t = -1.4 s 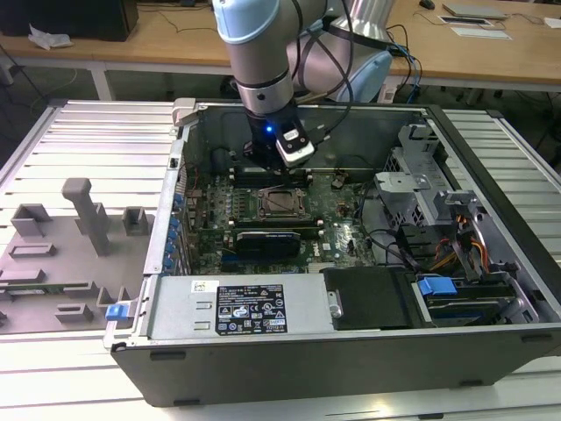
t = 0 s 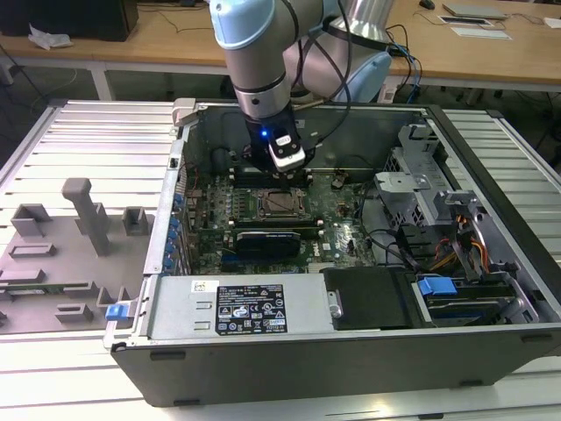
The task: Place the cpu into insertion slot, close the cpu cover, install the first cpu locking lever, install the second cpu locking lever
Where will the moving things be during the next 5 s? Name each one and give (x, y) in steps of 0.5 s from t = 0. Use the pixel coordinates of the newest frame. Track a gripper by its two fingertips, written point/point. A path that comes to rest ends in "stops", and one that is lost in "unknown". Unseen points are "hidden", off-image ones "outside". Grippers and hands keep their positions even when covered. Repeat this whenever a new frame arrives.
gripper: (287, 186)/(287, 186) (288, 188)/(287, 188) (289, 189)/(288, 189) (289, 188)/(289, 188) (290, 184)/(289, 184) (290, 179)/(290, 179) (287, 180)/(286, 180) (280, 182)/(280, 182) (280, 186)/(280, 186) (280, 191)/(280, 191) (281, 198)/(281, 198)

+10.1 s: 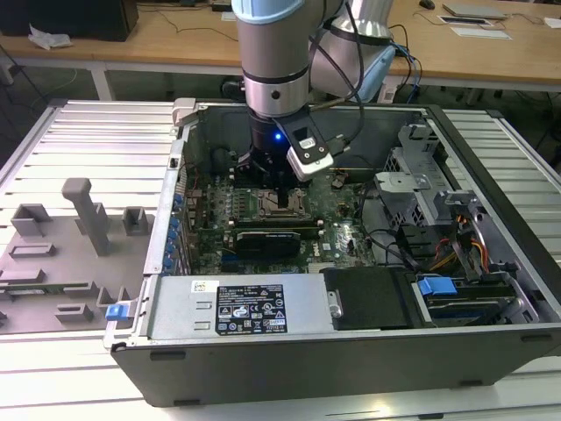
second metal CPU locking lever: (279, 205) (278, 209) (277, 212) (277, 214) stops
gripper: (284, 204)/(284, 204) (283, 209)/(282, 209) (278, 211)/(278, 211) (277, 212)/(276, 212) (274, 213)/(274, 213) (273, 214)/(272, 214) (268, 214)/(268, 214) (264, 215)/(264, 215) (262, 217)/(261, 217) stops

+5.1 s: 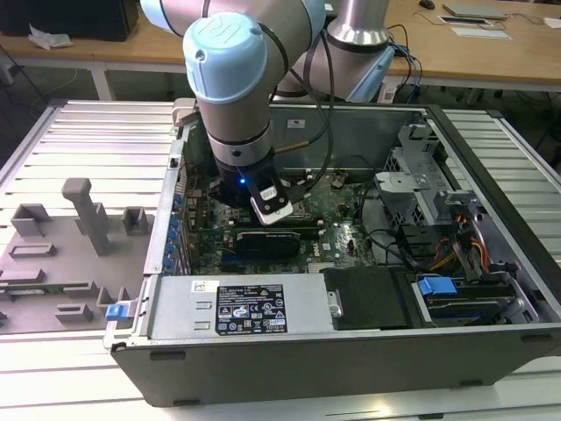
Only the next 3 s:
gripper: (257, 217)/(257, 217) (257, 217)/(257, 217) (257, 214)/(257, 214) (258, 210)/(257, 210) (264, 212)/(263, 212) (276, 212)/(276, 212) (281, 208)/(281, 208)

